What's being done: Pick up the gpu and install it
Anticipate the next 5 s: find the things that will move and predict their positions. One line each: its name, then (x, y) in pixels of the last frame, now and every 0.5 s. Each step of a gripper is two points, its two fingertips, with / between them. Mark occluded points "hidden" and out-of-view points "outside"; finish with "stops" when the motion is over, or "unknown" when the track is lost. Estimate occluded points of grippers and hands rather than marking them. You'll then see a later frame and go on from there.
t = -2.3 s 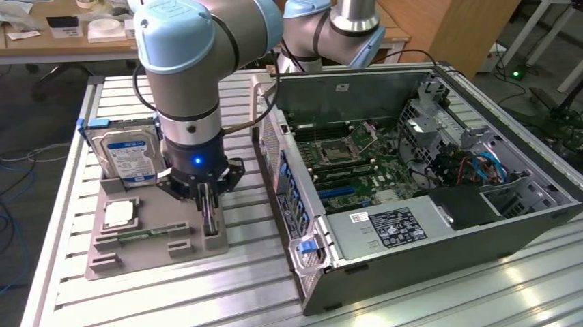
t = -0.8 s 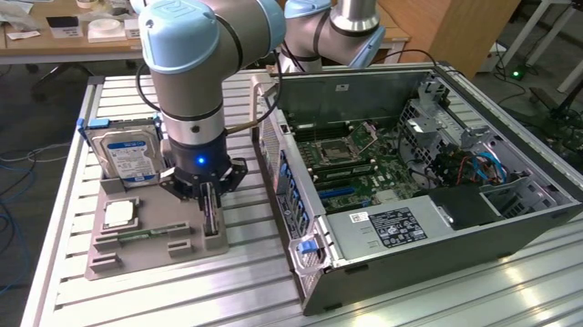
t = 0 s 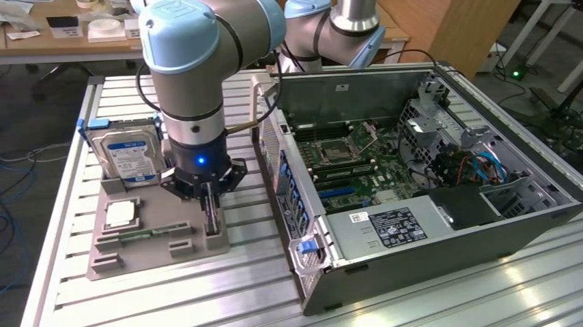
graphics card: (208, 193) (208, 193) (208, 193) (208, 193) (207, 191) (207, 187) (206, 181) (205, 175) (204, 168) (202, 162) (201, 154)
gripper: (215, 206)/(204, 208) (215, 206)/(205, 208) (215, 206)/(205, 208) (215, 206)/(205, 208) (215, 205)/(205, 207) (215, 200)/(204, 202) (214, 194)/(203, 196) (213, 188)/(202, 190) (213, 182)/(201, 184) (212, 176)/(200, 178) (211, 169)/(199, 171)

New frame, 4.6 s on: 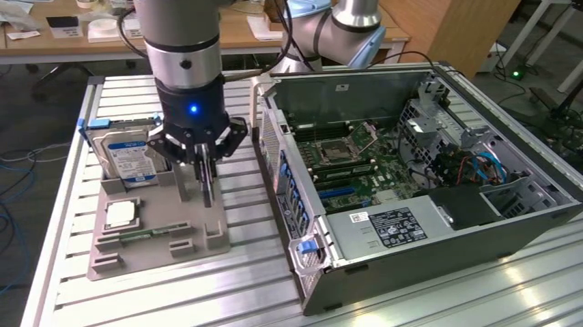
graphics card: (202, 161) (201, 152) (200, 143) (199, 134) (198, 124) (196, 114) (195, 104) (194, 94) (198, 94) (203, 93) (211, 93)
gripper: (212, 175)/(199, 176) (211, 168)/(198, 170) (210, 161)/(197, 162) (209, 152)/(196, 153) (208, 142)/(194, 143) (206, 131)/(192, 132) (205, 119)/(190, 120) (204, 114)/(190, 115) (206, 114)/(191, 115) (212, 113)/(198, 114) (221, 112)/(207, 113)

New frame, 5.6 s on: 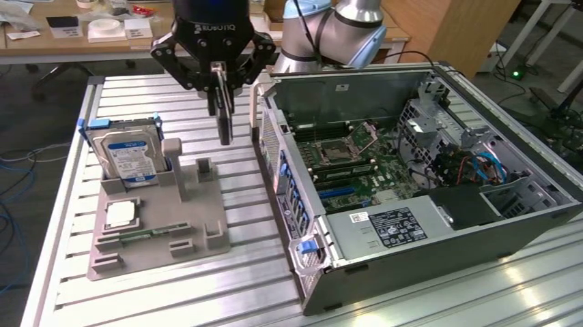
graphics card: (220, 93) (229, 92) (239, 91) (250, 90) (261, 90) (272, 89) (282, 89) (294, 88) (307, 88) (322, 87) (331, 87)
gripper: (228, 112)/(214, 113) (237, 111)/(222, 112) (246, 110)/(232, 111) (256, 109)/(242, 110) (265, 108)/(251, 109) (276, 107)/(262, 108) (286, 106)/(273, 107) (297, 105)/(285, 106) (308, 104)/(296, 105) (323, 103)/(311, 104) (333, 102)/(321, 103)

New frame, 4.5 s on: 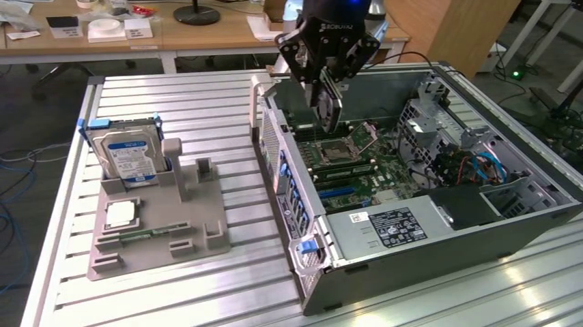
graphics card: (322, 87) (331, 87) (341, 86) (351, 86) (361, 85) (369, 85) (377, 84) (384, 84) (388, 84) stops
gripper: (323, 103)/(311, 104) (333, 102)/(321, 103) (342, 101)/(331, 102) (351, 100)/(340, 101) (359, 99)/(348, 100) (366, 99)/(355, 100) (374, 98)/(363, 99) (383, 97)/(372, 98) (388, 97)/(378, 98) stops

